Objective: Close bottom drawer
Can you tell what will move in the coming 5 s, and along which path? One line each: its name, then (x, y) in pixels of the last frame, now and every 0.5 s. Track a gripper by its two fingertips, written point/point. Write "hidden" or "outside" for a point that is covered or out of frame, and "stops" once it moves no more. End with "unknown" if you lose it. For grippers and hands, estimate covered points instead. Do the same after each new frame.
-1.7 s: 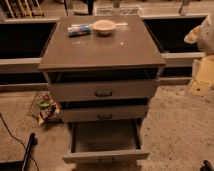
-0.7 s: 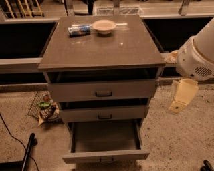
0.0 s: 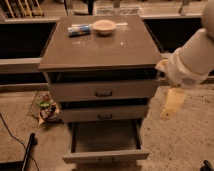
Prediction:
robot gripper with yellow fingers: (156, 67)/(163, 119) (136, 87)/(144, 135) (127, 97)/(136, 142) (122, 102)/(132, 145) (117, 110)/(127, 151) (110, 119)/(121, 158) (104, 129)/(115, 164) (105, 131)/(116, 165) (110, 136)/(121, 169) (115, 143)/(124, 170) (118, 151)/(124, 169)

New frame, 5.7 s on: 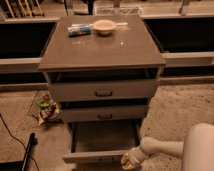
grey bottom drawer with black handle: (106, 142) (106, 142) (106, 141) (106, 140) (106, 138) (105, 135) (105, 135) (105, 135) (105, 133) (105, 130) (105, 127)
robot gripper with yellow fingers: (122, 162)/(123, 167) (125, 163)/(126, 166) (127, 162)/(128, 165) (127, 158)/(131, 168) (127, 151)/(135, 170) (127, 147)/(137, 170) (126, 146)/(131, 168) (127, 148)/(129, 156) (127, 145)/(128, 148) (128, 139)/(130, 154) (128, 132)/(132, 159)

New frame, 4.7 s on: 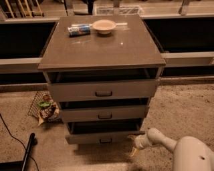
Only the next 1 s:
robot gripper with yellow fingers: (128, 137)/(130, 156) (128, 132)/(132, 158) (128, 131)/(131, 156)

